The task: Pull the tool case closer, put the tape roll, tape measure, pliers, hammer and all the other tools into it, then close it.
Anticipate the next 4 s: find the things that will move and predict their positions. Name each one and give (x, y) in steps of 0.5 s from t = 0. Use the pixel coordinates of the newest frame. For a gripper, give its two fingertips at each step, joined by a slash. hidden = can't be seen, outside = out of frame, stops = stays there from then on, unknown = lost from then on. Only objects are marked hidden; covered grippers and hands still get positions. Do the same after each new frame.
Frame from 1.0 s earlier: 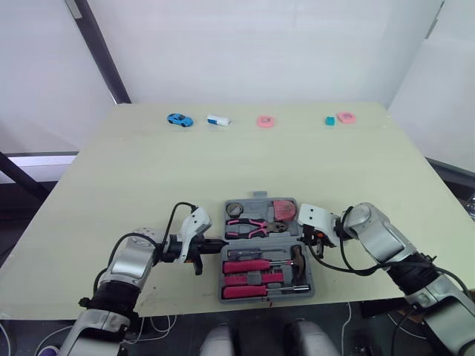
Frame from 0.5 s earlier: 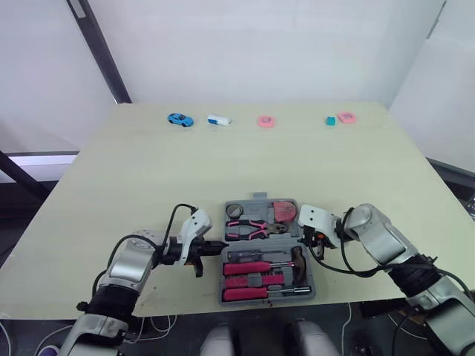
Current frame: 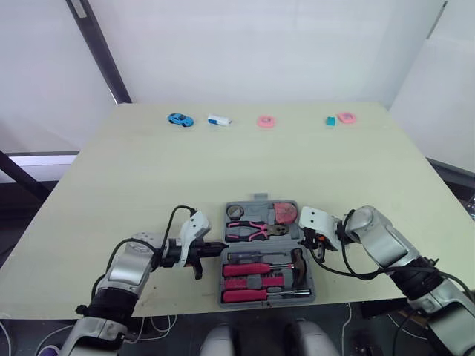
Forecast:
grey tool case: (266, 253) (266, 252) (266, 252) (266, 252) (266, 252) (265, 253) (263, 253) (258, 254) (263, 271)
left gripper: (229, 246)/(224, 251) (204, 255)/(194, 246) (190, 261)/(177, 244) (214, 256)/(207, 251) (236, 257)/(231, 260) (241, 262)/(236, 266) (237, 264)/(232, 268) (222, 271)/(217, 275) (185, 257)/(181, 259)
right gripper: (298, 243)/(301, 241) (334, 249)/(343, 235) (357, 251)/(369, 228) (324, 233)/(335, 215) (299, 226)/(309, 214) (286, 227)/(293, 221) (283, 226)/(288, 222) (282, 222)/(287, 219) (293, 264)/(297, 242)

